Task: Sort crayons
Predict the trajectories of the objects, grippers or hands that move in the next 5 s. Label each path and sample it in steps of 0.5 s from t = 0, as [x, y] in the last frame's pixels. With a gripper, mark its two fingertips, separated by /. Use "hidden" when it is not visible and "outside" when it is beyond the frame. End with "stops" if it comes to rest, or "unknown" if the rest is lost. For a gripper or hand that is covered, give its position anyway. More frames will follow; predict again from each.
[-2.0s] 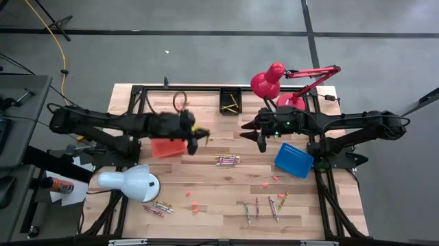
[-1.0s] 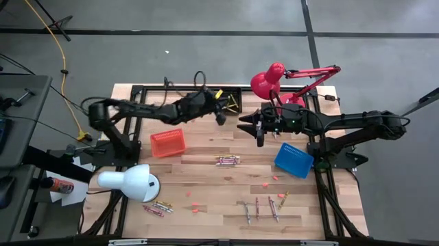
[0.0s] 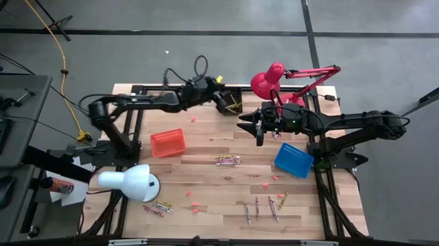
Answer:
yellow crayon: [283, 200] [283, 200] [283, 200] [283, 200] hidden hidden hidden hidden hidden [231, 135] [230, 120]
robot's left gripper: [225, 86]/[229, 91] [213, 108]/[214, 115] [211, 114]/[213, 120] [210, 111]/[212, 117] [210, 108]/[212, 114] [210, 108]/[212, 114] [210, 108]/[212, 114] [210, 108]/[212, 114] [211, 104]/[212, 111] [212, 110]/[213, 116] [212, 110]/[213, 116]
robot's right gripper: [237, 124]/[239, 118] [238, 124]/[239, 117] [238, 130]/[239, 124] [279, 193]/[285, 190] [283, 201]/[291, 201] [282, 200]/[290, 200] [284, 199]/[289, 199] [288, 197]/[288, 197] [268, 171]/[268, 171] [232, 136]/[232, 136] [229, 132]/[229, 132]

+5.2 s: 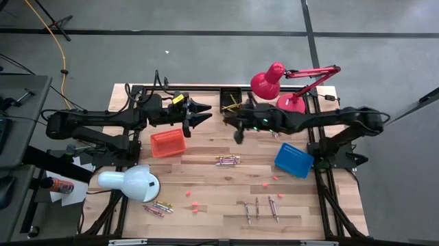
yellow crayon: [224, 156] [224, 156] [224, 156] [224, 156] [224, 156] [224, 156] [224, 156] [224, 156] [224, 156] [224, 156] [222, 145]
robot's left gripper: [212, 108]/[212, 114] [211, 105]/[212, 112] [211, 103]/[211, 109] [212, 107]/[212, 114] [212, 116]/[212, 122] [211, 117]/[212, 125] [217, 143]/[217, 150] [217, 153]/[217, 159] [218, 151]/[218, 158] [218, 155]/[218, 155] [218, 153]/[218, 153]
robot's right gripper: [224, 119]/[224, 119] [229, 103]/[229, 103] [227, 103]/[231, 101] [229, 127]/[232, 121] [242, 145]/[244, 138] [235, 138]/[236, 131] [237, 135]/[238, 127] [240, 127]/[242, 120] stops

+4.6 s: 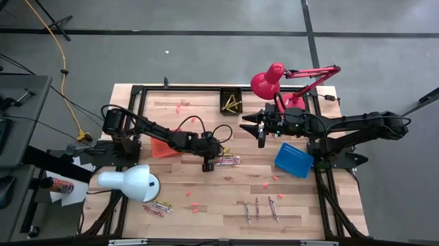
yellow crayon: [224, 156] [221, 142] [215, 119] [215, 110] [229, 107] [236, 134] [231, 149] stops
robot's left gripper: [218, 155]/[218, 155] [218, 150]/[218, 150] [208, 117]/[208, 117] [210, 113]/[210, 113] [224, 105]/[224, 105] [233, 102]/[233, 102] [217, 122]/[217, 122] [217, 146]/[217, 146] [226, 147]/[226, 151] stops
robot's right gripper: [240, 125]/[242, 118] [240, 125]/[242, 118] [240, 124]/[242, 117] [240, 125]/[242, 118] [240, 122]/[242, 115] [240, 120]/[242, 113] [239, 128]/[241, 121] [236, 135]/[238, 128] stops

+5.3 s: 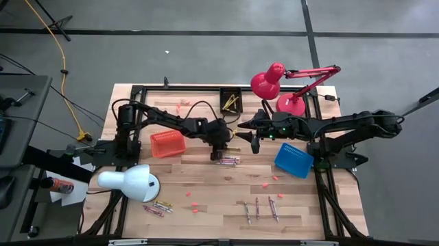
yellow crayon: [231, 149] [226, 132] [212, 122] [218, 118] [228, 110] [231, 110] stops
robot's left gripper: [225, 147]/[225, 148] [221, 132]/[221, 132] [206, 125]/[206, 125] [208, 124]/[208, 124] [225, 104]/[225, 104] [229, 104]/[230, 104] [230, 103]/[233, 107] [214, 115]/[215, 120] [205, 121]/[206, 126] stops
robot's right gripper: [236, 134]/[238, 127] [235, 132]/[238, 125] [234, 127]/[235, 120] [233, 128]/[235, 121] [233, 125]/[235, 118] [233, 124]/[235, 116] [234, 123]/[235, 116] [234, 123]/[235, 115] [233, 125]/[235, 117] [248, 137]/[252, 131] [279, 131]/[286, 130]

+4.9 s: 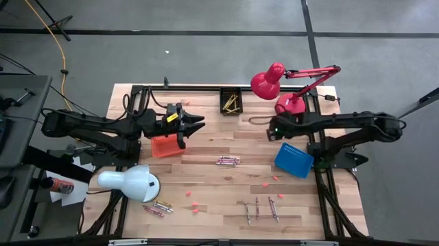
yellow crayon: hidden [279, 127] [280, 127] [283, 128] [283, 128] [283, 128] [283, 128] [282, 128] [282, 127] hidden [235, 132]
robot's right gripper: [277, 133]/[285, 132] [282, 126]/[289, 125] [280, 126]/[287, 126] [279, 127]/[286, 126] [280, 126]/[288, 125] [280, 128]/[288, 127] [280, 132]/[287, 130] [282, 132]/[284, 132] [285, 132]/[285, 132] [266, 129]/[266, 129] [235, 132]/[235, 132]

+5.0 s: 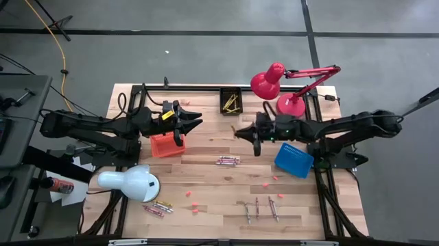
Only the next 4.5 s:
yellow crayon: [235, 132] [231, 133] hidden hidden hidden [235, 103] stops
robot's left gripper: [202, 115]/[203, 119] [202, 115]/[203, 119] [201, 113]/[202, 117] [202, 113]/[202, 117] [202, 113]/[202, 117] [202, 112]/[202, 117] [208, 136]/[208, 141] [183, 176]/[182, 180] [173, 196]/[173, 201] [179, 194]/[178, 199]
robot's right gripper: [235, 132]/[235, 132] [232, 134]/[232, 134] [228, 104]/[228, 104] [232, 104]/[232, 104] [226, 110]/[232, 107] [236, 133]/[241, 128] [238, 132]/[241, 126] [240, 134]/[243, 128] [240, 139]/[243, 132] [239, 139]/[242, 134]

